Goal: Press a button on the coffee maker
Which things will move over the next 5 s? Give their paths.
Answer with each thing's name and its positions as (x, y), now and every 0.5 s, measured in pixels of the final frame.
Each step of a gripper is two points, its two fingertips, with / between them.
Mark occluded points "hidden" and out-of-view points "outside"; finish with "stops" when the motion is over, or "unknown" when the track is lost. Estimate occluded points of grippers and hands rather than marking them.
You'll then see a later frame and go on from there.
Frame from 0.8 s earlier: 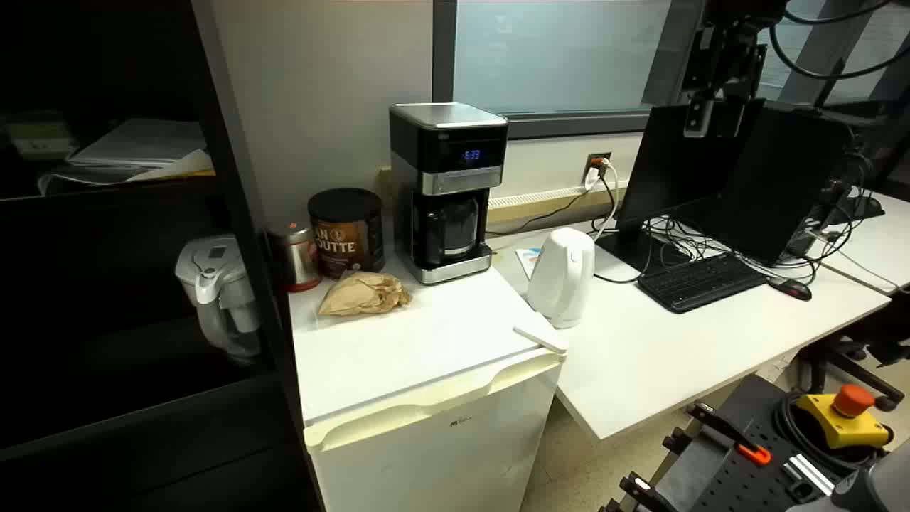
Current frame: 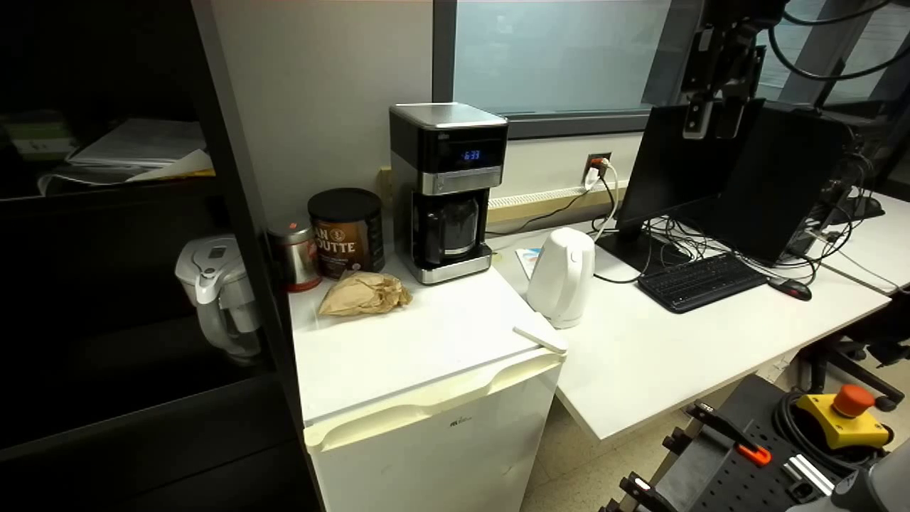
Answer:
gripper: (725, 138)/(694, 140) (670, 161)/(641, 170) (598, 191)/(580, 208) (533, 208)/(529, 215) (507, 218)/(507, 218) (488, 191)/(488, 191) (467, 193)/(467, 193) (452, 198)/(451, 198) (439, 194)/(439, 195) stops

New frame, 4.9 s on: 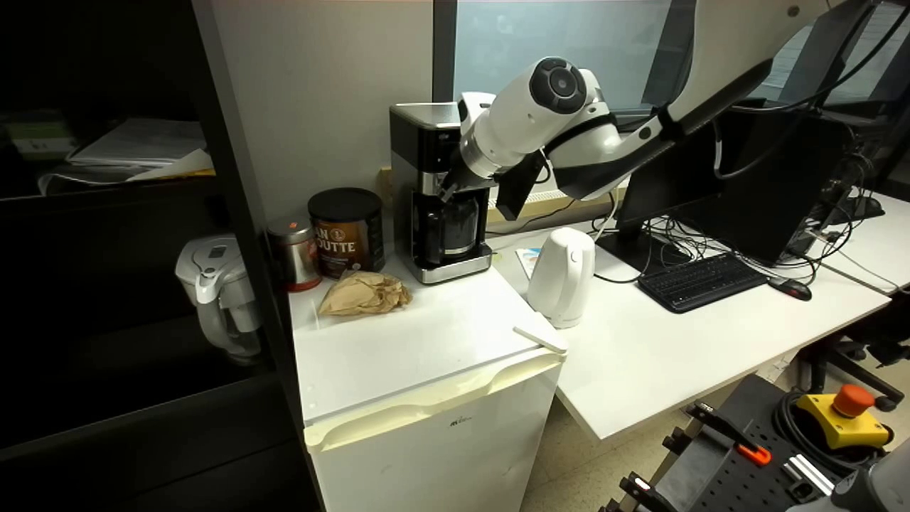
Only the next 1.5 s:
gripper: (439, 192)/(439, 193) (442, 189)/(442, 190) (450, 198)/(450, 198) (477, 262)/(477, 262)

